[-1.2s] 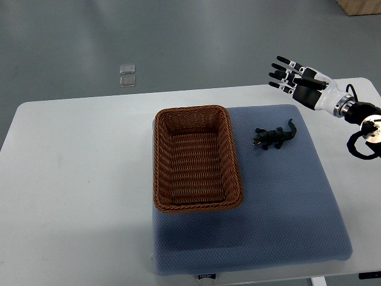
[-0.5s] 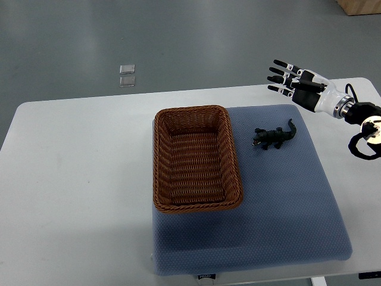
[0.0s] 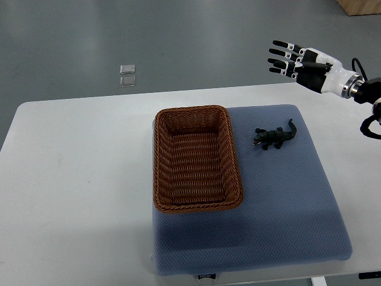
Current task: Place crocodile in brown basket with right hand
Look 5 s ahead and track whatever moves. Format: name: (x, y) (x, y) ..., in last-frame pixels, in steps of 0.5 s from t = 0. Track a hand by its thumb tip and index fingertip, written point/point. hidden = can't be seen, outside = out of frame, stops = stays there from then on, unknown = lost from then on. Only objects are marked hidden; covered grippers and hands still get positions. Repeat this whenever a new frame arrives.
dark green toy crocodile: (274, 136) (274, 136) (274, 136) (274, 136) (274, 136) (274, 136) (272, 134) (270, 132) (269, 126) (265, 115) (242, 102)
white and black robot hand: (296, 70)/(273, 42) (289, 94)/(261, 67) (282, 135)/(250, 105) (283, 143)/(250, 114) (285, 143)/(254, 116) (287, 144)/(257, 118) (285, 141)/(261, 124) (283, 139)/(262, 125) (282, 134)/(262, 119) (280, 125)/(260, 108) (258, 112)/(238, 94)

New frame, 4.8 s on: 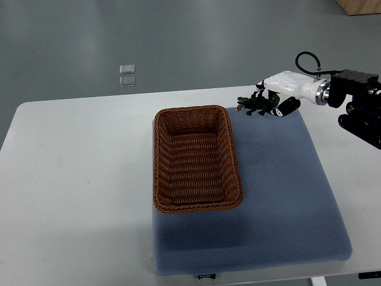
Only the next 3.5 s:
dark green toy crocodile: (259, 104) (218, 100) (193, 132) (195, 145) (197, 158) (198, 163) stops
white and black robot hand: (274, 113)/(255, 95) (234, 109)/(212, 93) (211, 139)/(186, 123) (213, 133)/(185, 108) (215, 128)/(185, 92) (237, 117)/(210, 82) (271, 103)/(252, 77) (292, 94)/(276, 73)

